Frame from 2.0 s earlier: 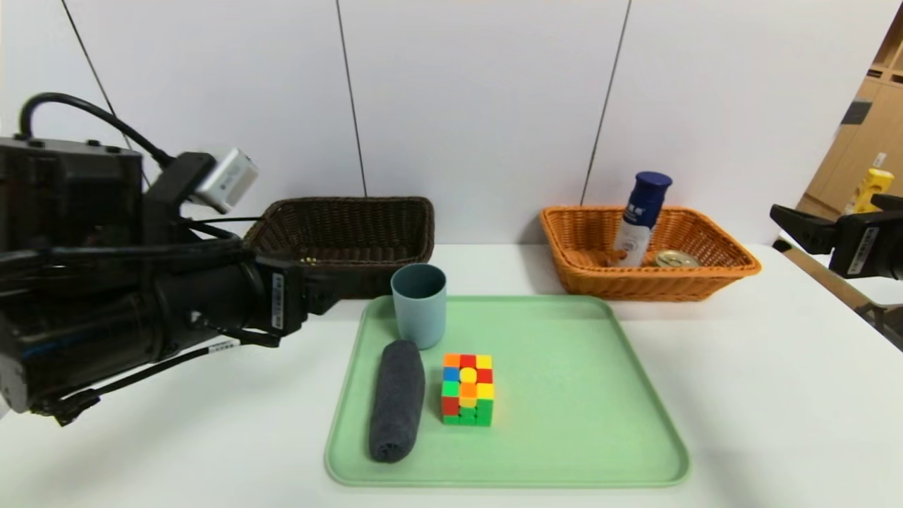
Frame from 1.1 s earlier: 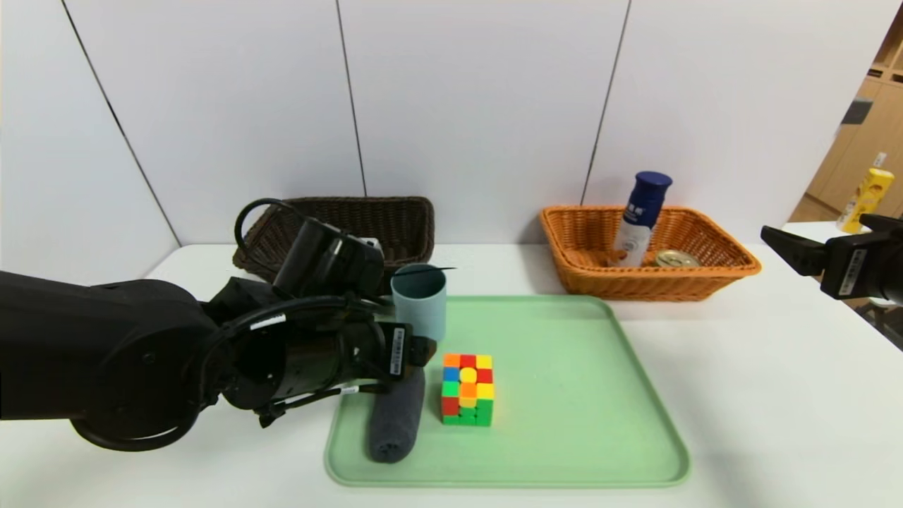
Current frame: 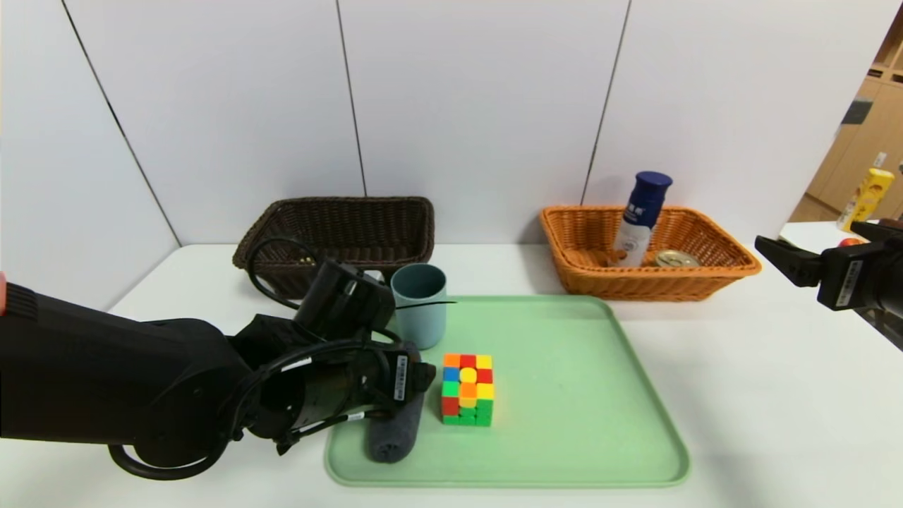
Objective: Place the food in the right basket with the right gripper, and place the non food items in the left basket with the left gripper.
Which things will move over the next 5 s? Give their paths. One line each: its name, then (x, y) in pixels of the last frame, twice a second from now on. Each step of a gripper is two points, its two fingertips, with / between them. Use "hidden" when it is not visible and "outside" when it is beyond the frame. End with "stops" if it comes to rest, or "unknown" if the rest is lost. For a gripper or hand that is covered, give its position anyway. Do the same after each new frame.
rolled dark gray towel: (397, 401) (394, 400) (390, 393) (367, 334) (332, 242) (317, 208) (309, 218) (311, 231) (321, 233) stops
robot's left gripper: (362, 365)/(429, 370) (385, 368)/(411, 370) (394, 369)/(398, 369) (376, 321)/(380, 321) (326, 201)/(330, 202) (321, 184)/(324, 185) (311, 196)/(314, 196) (300, 201)/(323, 204) (284, 173)/(326, 179) (310, 158)/(365, 170) (333, 222)/(392, 246)
robot's right gripper: (765, 245)/(854, 232) (765, 246)/(854, 233) (761, 246)/(849, 233) (756, 252)/(841, 239) (750, 250)/(834, 238) (747, 253)/(831, 241) (748, 256)/(832, 244) (746, 258)/(829, 245) (744, 259)/(826, 248) (742, 263)/(824, 251) (740, 272)/(821, 260)

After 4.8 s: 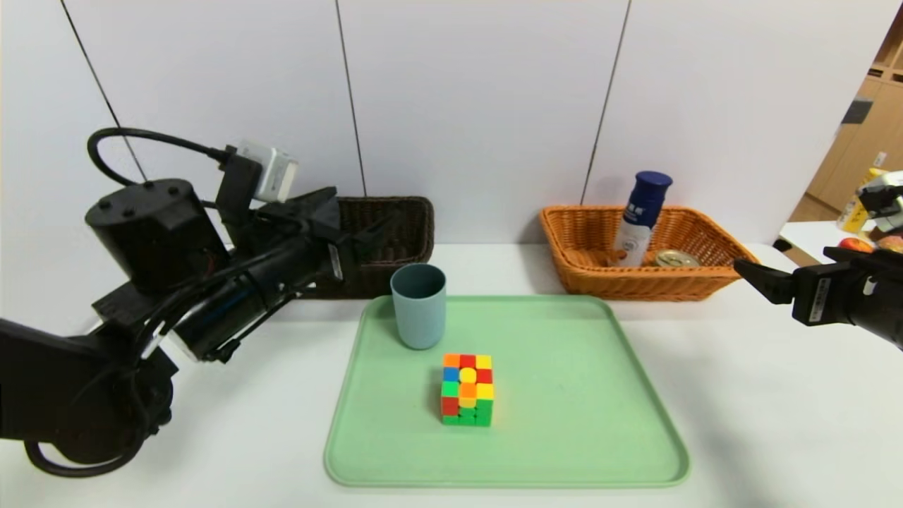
light blue cup: (419, 305) (419, 305) (419, 305) (419, 305) (419, 305) (418, 302) (415, 285) (394, 234) (351, 165) (358, 186) (363, 213)
robot's left gripper: (334, 196)/(392, 218) (338, 253)/(395, 279) (368, 293)/(421, 322) (387, 293)/(438, 322) (405, 290)/(454, 318) (413, 296)/(445, 315) (416, 287)/(450, 307) (392, 221)/(430, 241) (342, 153)/(378, 162) (352, 189)/(385, 197) (355, 216)/(385, 227)
robot's right gripper: (742, 267)/(824, 256) (739, 274)/(819, 262) (736, 276)/(815, 264) (736, 276)/(815, 265) (735, 275)/(814, 264) (735, 274)/(814, 263) (734, 274)/(812, 263) (730, 275)/(808, 264) (729, 266)/(807, 257) (733, 269)/(812, 262) (738, 270)/(818, 263)

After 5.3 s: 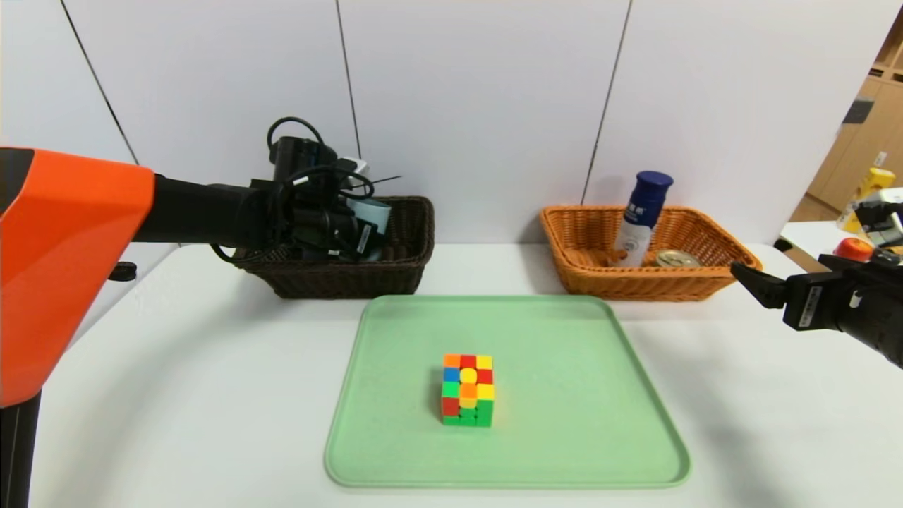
light blue cup: (363, 229) (373, 234) (377, 237) stops
Rubik's cube: (467, 389) (467, 389) (467, 389) (467, 389) (467, 389) (467, 389) (467, 389) (467, 389) (467, 389) (467, 383) (468, 363)
robot's left gripper: (355, 229)/(384, 239) (351, 219)/(388, 231) (349, 182)/(394, 196) (351, 167)/(406, 181) (382, 225)/(440, 260) (430, 318)/(463, 395) (439, 345)/(468, 418) (447, 340)/(477, 409) (451, 344)/(481, 410) (458, 342)/(487, 407) (465, 354)/(481, 389)
robot's right gripper: (741, 271)/(821, 263) (741, 273)/(821, 266) (743, 274)/(824, 267) (743, 280)/(823, 273) (743, 288)/(824, 280) stops

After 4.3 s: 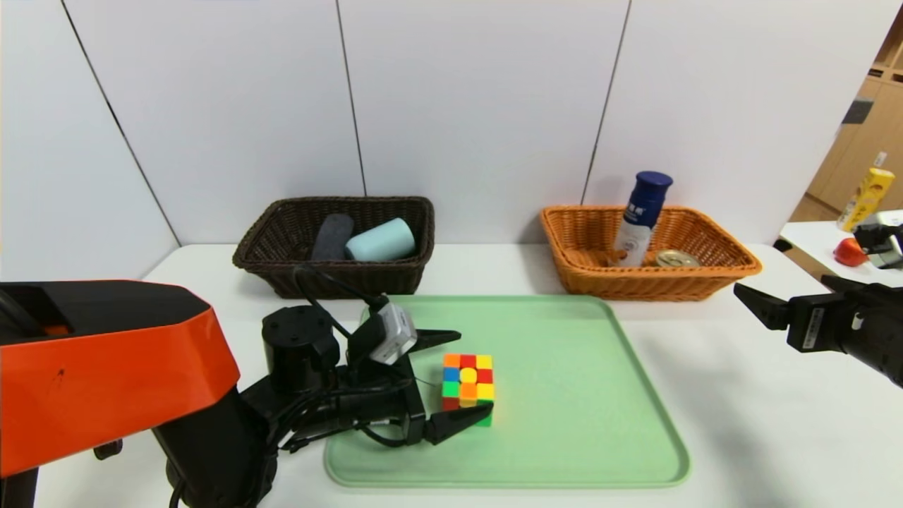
Rubik's cube: (467, 389) (468, 370) (468, 350) (449, 368) (421, 411) stops
robot's left gripper: (457, 342)/(486, 407) (464, 353)/(482, 392) (465, 349)/(482, 384) (448, 261)/(466, 283) (361, 169)/(362, 169) (343, 183)/(358, 189) (343, 250)/(371, 276) (357, 338)/(387, 391) (371, 353)/(402, 410) (392, 364)/(423, 424) (396, 380)/(427, 439)
robot's right gripper: (744, 291)/(824, 284) (743, 292)/(822, 285) (742, 293)/(822, 286) (742, 295)/(822, 288) (742, 295)/(822, 289) (744, 297)/(824, 291) (743, 301)/(823, 294) (743, 303)/(822, 296) stops

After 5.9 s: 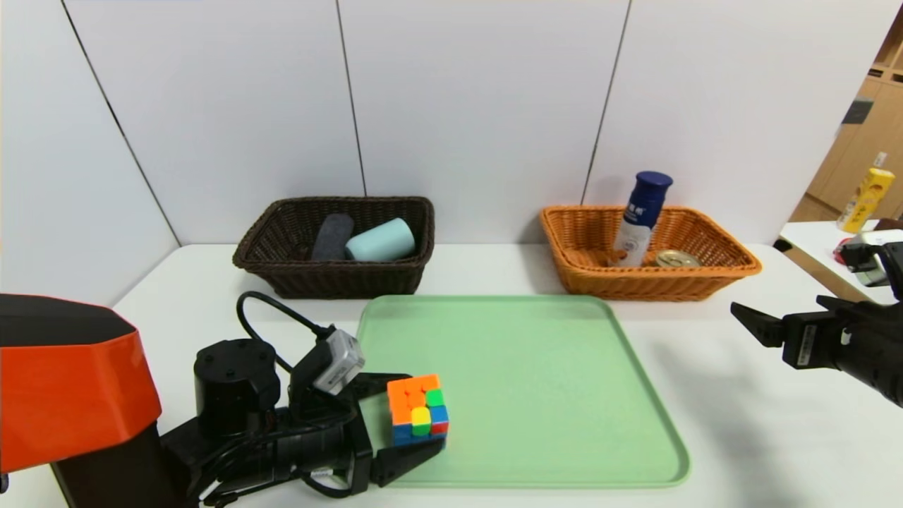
Rubik's cube: (418, 416) (418, 404) (420, 341) (384, 301) (341, 265) (299, 230) (303, 244) (299, 252) stops
robot's left gripper: (408, 386)/(437, 444) (414, 395)/(431, 429) (418, 342)/(437, 374) (355, 226)/(378, 246) (296, 196)/(321, 203) (279, 224)/(307, 227) (284, 241)/(312, 244) (281, 236)/(322, 241) (253, 204)/(305, 211) (147, 218)/(221, 237) (42, 321)/(136, 352)
robot's right gripper: (740, 310)/(819, 304) (740, 309)/(818, 303) (740, 308)/(818, 302) (740, 308)/(818, 302) (739, 308)/(817, 301) (739, 308)/(817, 303) (740, 306)/(818, 301) (740, 305)/(818, 300) (747, 294)/(828, 288) (817, 287)/outside outside

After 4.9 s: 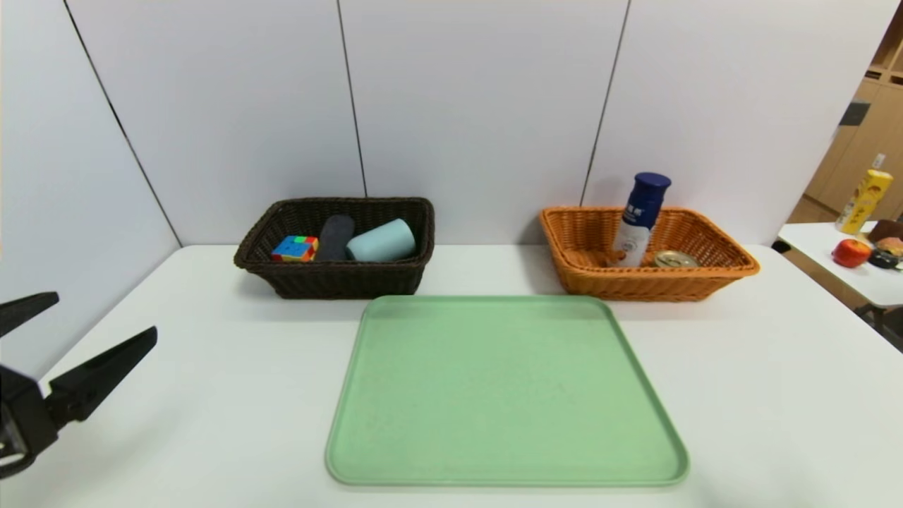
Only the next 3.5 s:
robot's left gripper: (55, 305)/(147, 334) outside/(82, 483) outside outside outside outside stops

